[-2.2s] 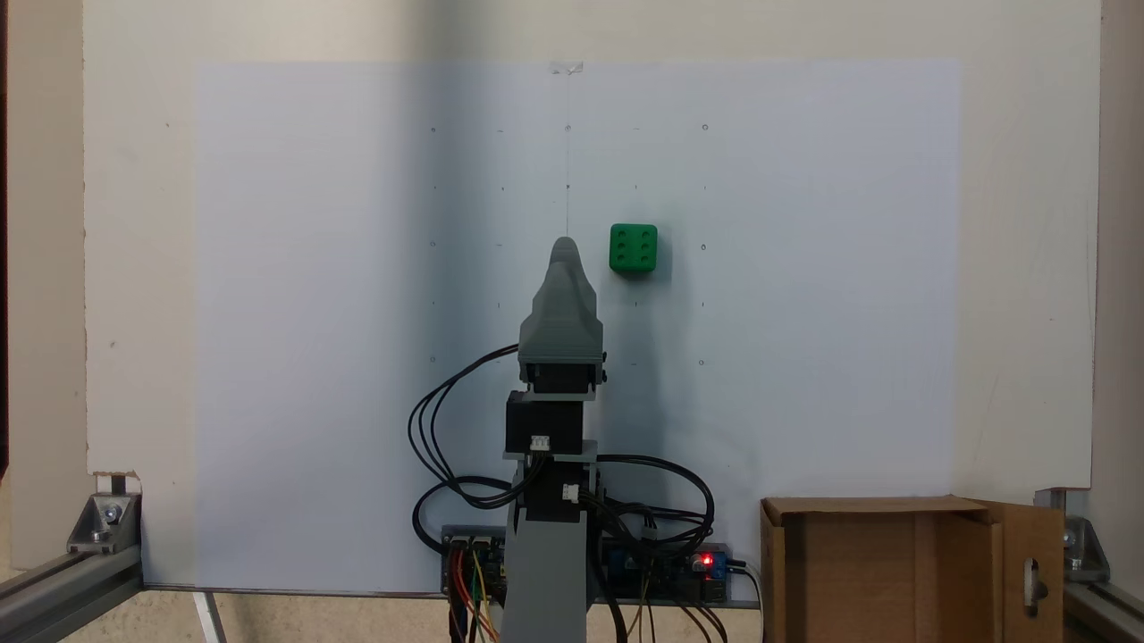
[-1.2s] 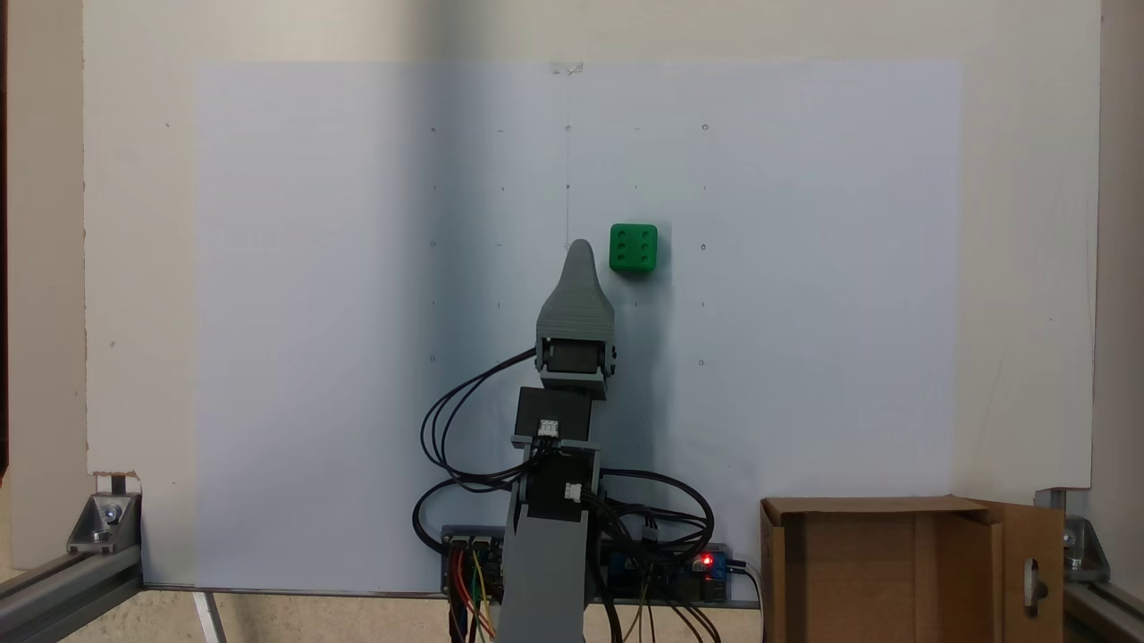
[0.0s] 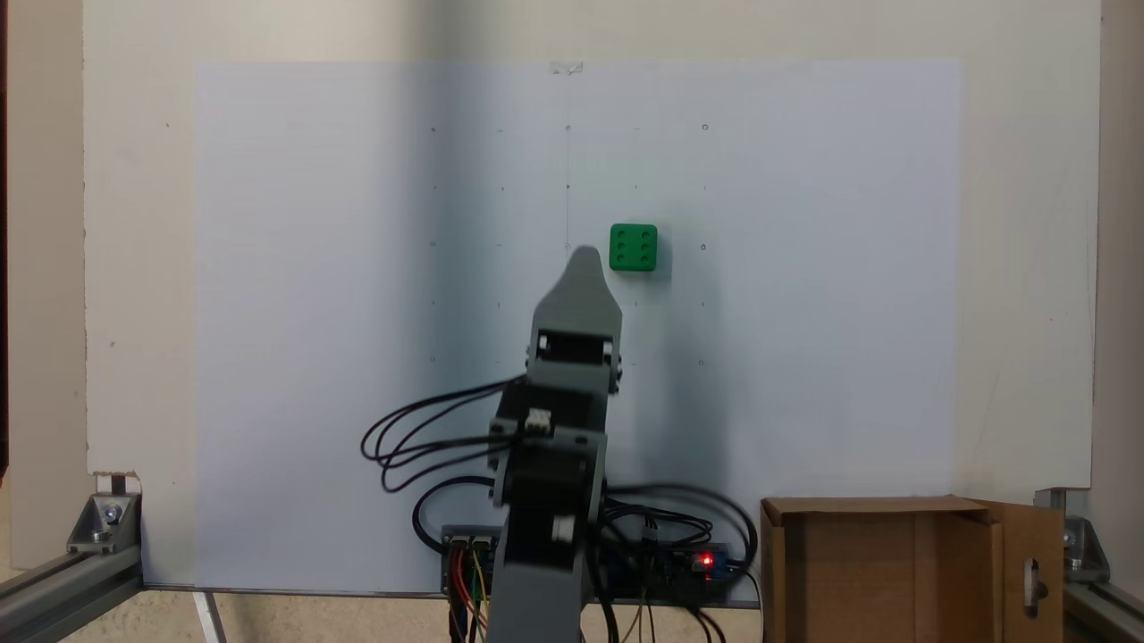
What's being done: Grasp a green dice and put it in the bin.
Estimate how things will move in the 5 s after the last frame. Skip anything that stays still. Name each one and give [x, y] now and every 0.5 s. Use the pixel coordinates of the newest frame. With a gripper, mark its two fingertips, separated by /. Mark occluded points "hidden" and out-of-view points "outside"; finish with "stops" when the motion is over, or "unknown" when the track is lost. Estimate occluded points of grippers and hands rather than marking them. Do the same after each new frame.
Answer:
gripper: [585, 246]/[578, 319] [618, 317]/[608, 397] [633, 310]/[622, 391] [651, 270]/[640, 352] [646, 229]/[641, 310] [655, 208]/[648, 287] [661, 191]/[653, 272] [655, 190]/[641, 268] [646, 202]/[633, 278] [640, 210]/[629, 283] [635, 204]/[625, 276]

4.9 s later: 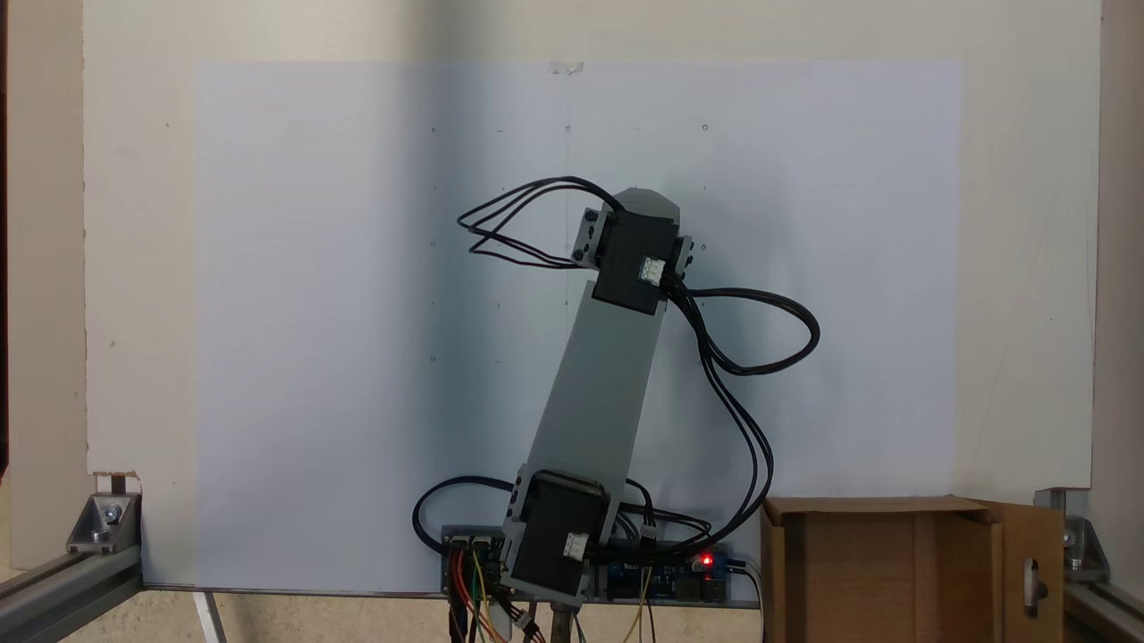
gripper: [634, 209]/[624, 282] [634, 207]/[624, 278] [638, 198]/[629, 267] [636, 213]/[627, 276] [637, 244]/[631, 276] [635, 250]/[630, 282] [633, 248]/[627, 280] [645, 214]/[639, 250] [647, 218]/[640, 257] [672, 225]/[661, 266] [835, 355]/[801, 381]

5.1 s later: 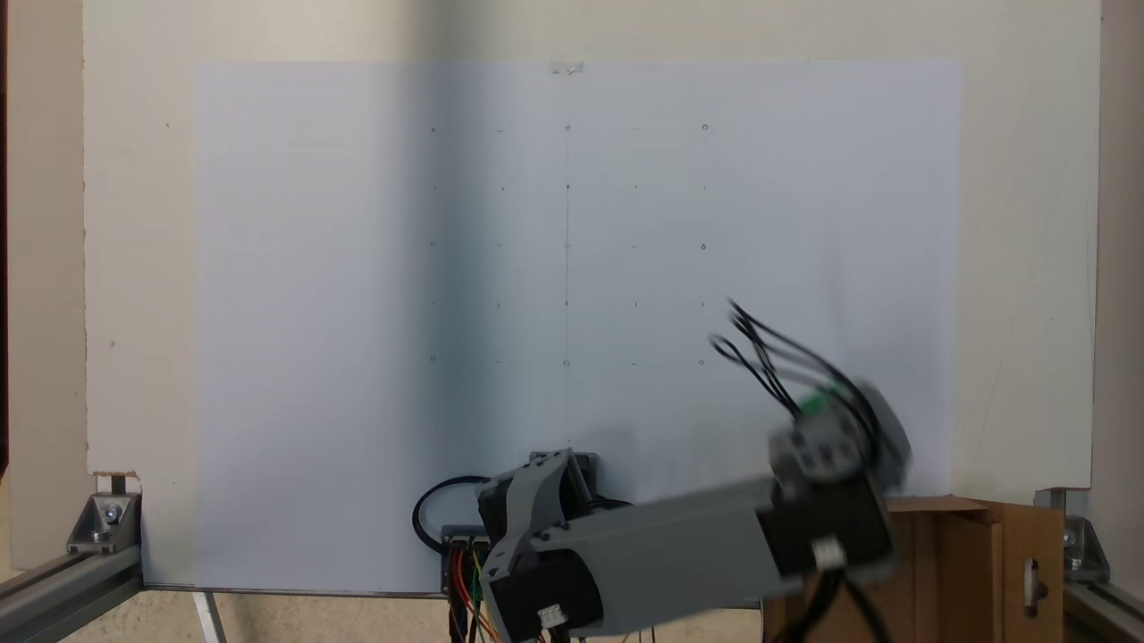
green dice: [828, 414] [890, 555] [914, 582] hidden hidden [844, 620] stops
gripper: [866, 399]/[827, 420] [944, 573]/[898, 570] [965, 618]/[911, 609] [1022, 620]/[934, 602] [1097, 451]/[987, 443] [890, 143]/[817, 200] [576, 28]/[567, 113] [560, 48]/[555, 122] [612, 30]/[599, 87] [609, 98]/[598, 141] [583, 148]/[577, 175]

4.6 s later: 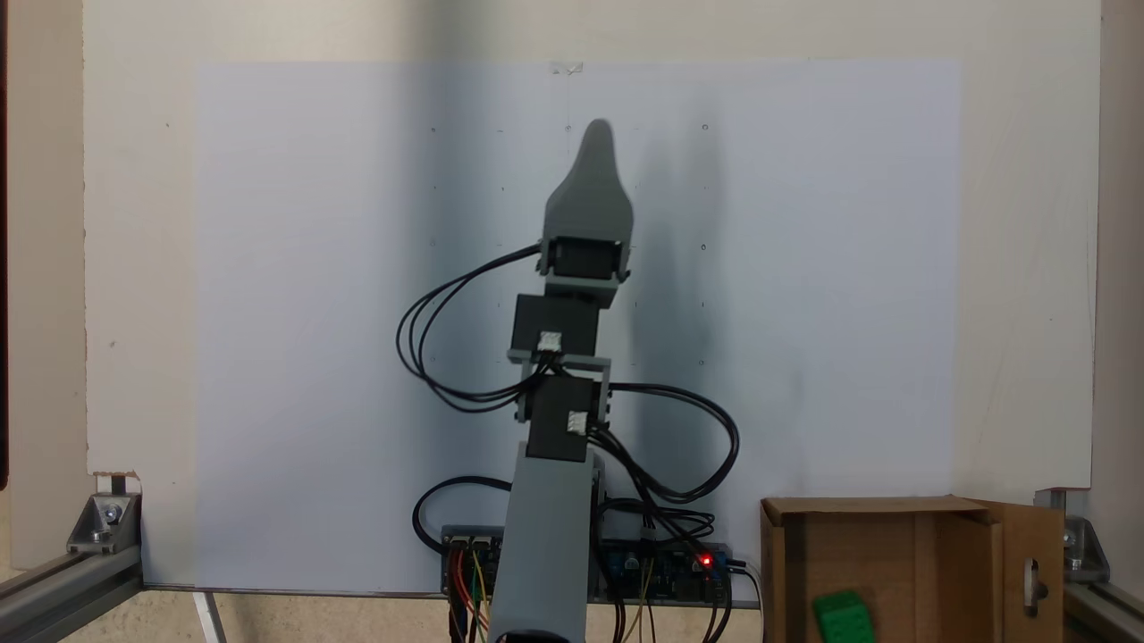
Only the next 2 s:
gripper: [600, 105]/[591, 143] [579, 152]/[573, 172] [563, 191]/[560, 207] [566, 217]/[563, 238] [568, 248]/[568, 258]

